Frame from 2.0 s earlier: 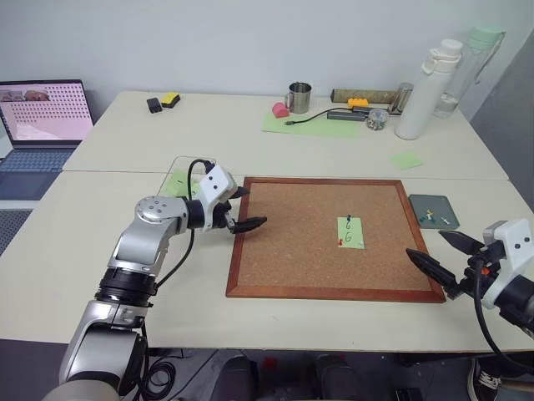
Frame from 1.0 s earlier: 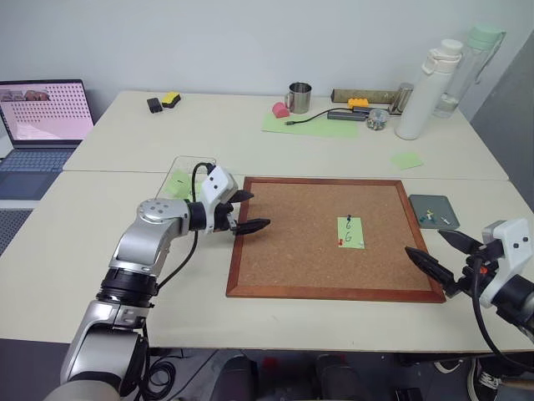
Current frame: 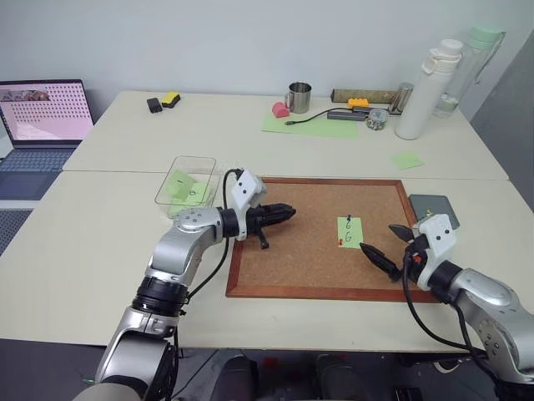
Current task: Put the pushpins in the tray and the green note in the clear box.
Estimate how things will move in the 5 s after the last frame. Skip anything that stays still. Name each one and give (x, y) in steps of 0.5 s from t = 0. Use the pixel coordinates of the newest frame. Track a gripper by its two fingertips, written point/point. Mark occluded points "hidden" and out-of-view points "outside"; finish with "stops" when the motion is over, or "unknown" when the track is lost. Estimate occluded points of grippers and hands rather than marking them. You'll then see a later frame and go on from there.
left gripper: (292, 206)/(296, 211) (298, 229)/(301, 232) (297, 236)/(299, 238) stops
right gripper: (360, 243)/(389, 226) (353, 241)/(382, 223) (343, 231)/(370, 217) (338, 218)/(356, 210) (341, 215)/(346, 211) (343, 211)/(346, 208) (347, 209)/(350, 206) (363, 205)/(366, 203) (396, 197)/(398, 194) (429, 199)/(433, 197) (410, 203)/(420, 198)

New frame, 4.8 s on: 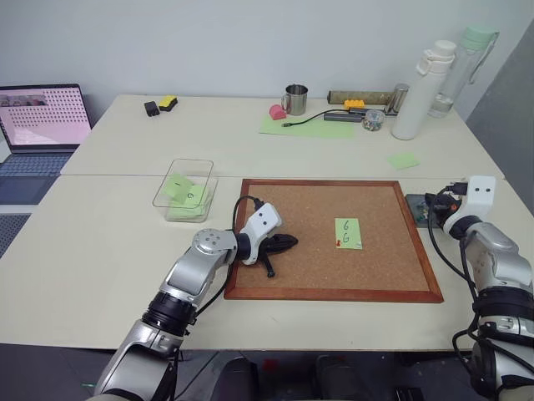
pale blue-white pushpin: (358, 246) (358, 246) (358, 246) hidden hidden hidden hidden hidden (433, 219) stops
right gripper: (425, 196)/(430, 194) (388, 214)/(405, 205) (353, 233)/(374, 221) (346, 243)/(361, 234) (353, 242)/(355, 241) (351, 233)/(354, 231) (388, 213)/(390, 211) (410, 207)/(422, 204) (425, 199)/(448, 198) (342, 235)/(360, 224) (333, 240)/(344, 232)

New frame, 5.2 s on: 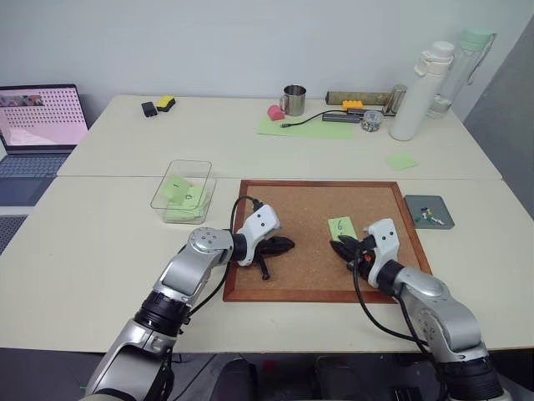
green note marked 66: (344, 233) (344, 233) (350, 216) (345, 206) (331, 187) (325, 193) (322, 190) (319, 200) (347, 212) (368, 221) (360, 225)
left gripper: (294, 242)/(295, 245) (294, 242)/(295, 245) (299, 237)/(304, 242) (320, 200)/(319, 203) (323, 186)/(320, 191) (325, 177)/(322, 184) (329, 185)/(325, 192) (324, 200)/(323, 203) (350, 213)/(350, 216) (369, 224)/(370, 226) (362, 227)/(363, 230)
right gripper: (330, 241)/(338, 236) (331, 241)/(335, 238) (341, 222)/(344, 220) (336, 215)/(339, 212) (324, 200)/(327, 196) (317, 207)/(320, 204) (316, 204)/(319, 200) (314, 200)/(316, 197) (384, 198)/(386, 195) (435, 198)/(437, 195) (427, 195)/(435, 193)

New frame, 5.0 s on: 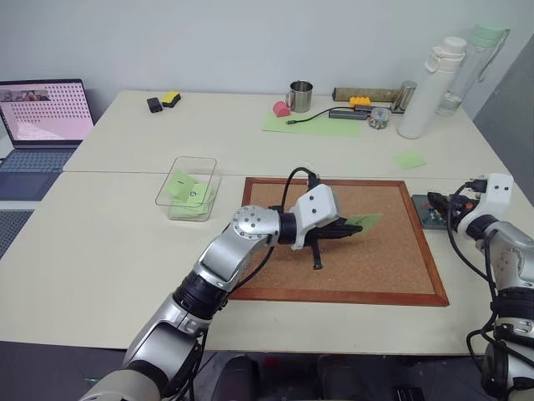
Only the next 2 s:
green note marked 66: (360, 225) (354, 212) (226, 163) (195, 187) (197, 189)
left gripper: (362, 227)/(363, 230) (355, 215)/(355, 217) (226, 157)/(231, 160) (191, 166)/(210, 168) (190, 167)/(223, 170)
right gripper: (427, 195)/(435, 193) (420, 203)/(452, 198) (366, 211)/(390, 188) (351, 218)/(375, 194) (360, 216)/(385, 195)

